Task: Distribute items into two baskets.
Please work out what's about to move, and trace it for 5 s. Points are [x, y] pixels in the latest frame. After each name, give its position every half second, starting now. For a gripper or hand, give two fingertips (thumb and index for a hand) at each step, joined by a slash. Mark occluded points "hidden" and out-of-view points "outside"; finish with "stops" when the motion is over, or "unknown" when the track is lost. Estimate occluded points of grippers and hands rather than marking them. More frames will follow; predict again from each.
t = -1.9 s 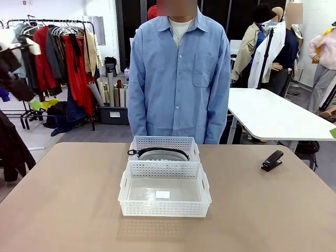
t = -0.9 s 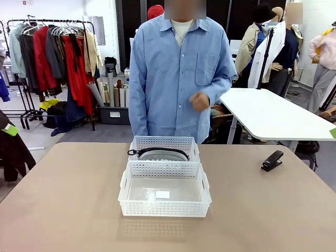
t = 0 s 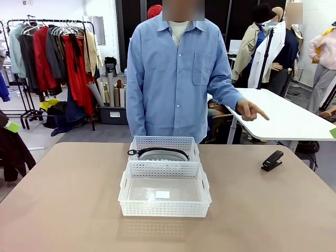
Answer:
hand on the right: [248, 117]/[269, 119] [243, 133]/[265, 141] [240, 130]/[261, 135] [239, 130]/[259, 134] [239, 129]/[259, 134] [241, 130]/[261, 135] [244, 131]/[263, 137] [245, 132]/[264, 138] [245, 132]/[265, 139] stops
robot's left gripper: [16, 129]/[1, 123] [18, 132]/[4, 128] [22, 130]/[9, 127] stops
robot's right gripper: outside/[331, 134] outside/[331, 134] outside/[331, 134] outside/[331, 134] outside/[328, 134] [324, 131]/[305, 126] [322, 136]/[300, 127] [312, 142]/[290, 132] [310, 142]/[288, 132] [310, 142]/[288, 132] [307, 143]/[286, 132]

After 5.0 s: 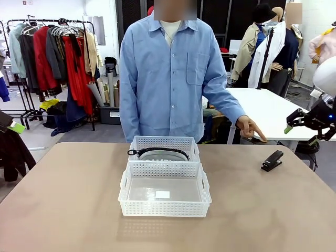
hand on the right: [246, 134]/[266, 141] [246, 135]/[266, 141] [246, 135]/[266, 142] [246, 135]/[265, 142] [246, 135]/[265, 142] [245, 135]/[265, 142] [244, 134]/[264, 142] [228, 131]/[236, 137] [204, 144]/[207, 149] outside outside
robot's right gripper: [307, 143]/[286, 132] [299, 144]/[280, 133] [295, 149]/[276, 138] [296, 155]/[276, 145] [292, 158]/[272, 148] [289, 160]/[269, 151] [287, 162]/[267, 153] [287, 165]/[267, 157] [282, 166]/[269, 160] [277, 165]/[271, 163] [279, 165]/[273, 163]

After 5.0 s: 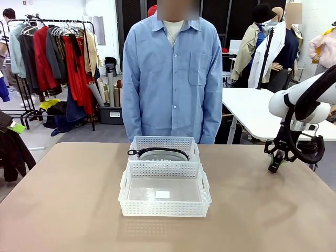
black stapler: [276, 162] [277, 156] [279, 151] [281, 146] [281, 139] [279, 130] stops
hand on the left: outside outside outside outside outside outside outside [162, 117]/[158, 122] [170, 130]/[162, 144] [173, 136]/[163, 153] [171, 137]/[162, 154]
robot's right gripper: [279, 165]/[273, 163] [278, 159]/[271, 157] [282, 156]/[275, 155] [285, 151]/[279, 152] [279, 137]/[274, 138] [278, 129]/[273, 131] stops

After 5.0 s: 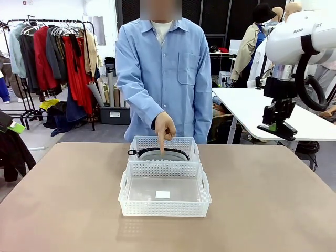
black stapler: [278, 130] [263, 137] [254, 145] [244, 152] [228, 157] [211, 165] [196, 169] [183, 174] [177, 177] [177, 185] [177, 188]
hand on the left: [171, 137]/[162, 154] [169, 137]/[160, 155] [167, 137]/[158, 154] [166, 137]/[157, 154] [165, 139]/[156, 157] [165, 141]/[155, 159] [165, 143]/[155, 162] [163, 143]/[154, 161] [155, 123]/[146, 134] [145, 135]/[141, 142] outside
robot's right gripper: [276, 130]/[272, 132] [263, 137]/[259, 139] [255, 146]/[252, 149] [242, 153]/[239, 157] [225, 159]/[224, 163] [210, 166]/[209, 171] [196, 170]/[195, 175] [181, 175]/[181, 181] [175, 178]/[174, 184] [175, 187]/[175, 193] [175, 188]/[175, 194]

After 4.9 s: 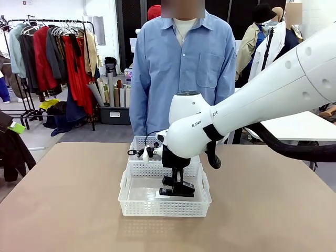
robot's right gripper: [175, 189]/[175, 194] [175, 182]/[174, 195] [173, 172]/[173, 190] [176, 163]/[176, 181] [175, 165]/[176, 183] [175, 165]/[176, 182] [177, 161]/[177, 178] [204, 127]/[199, 144] [264, 118]/[259, 132] [309, 110]/[302, 123] [326, 128]/[320, 139]

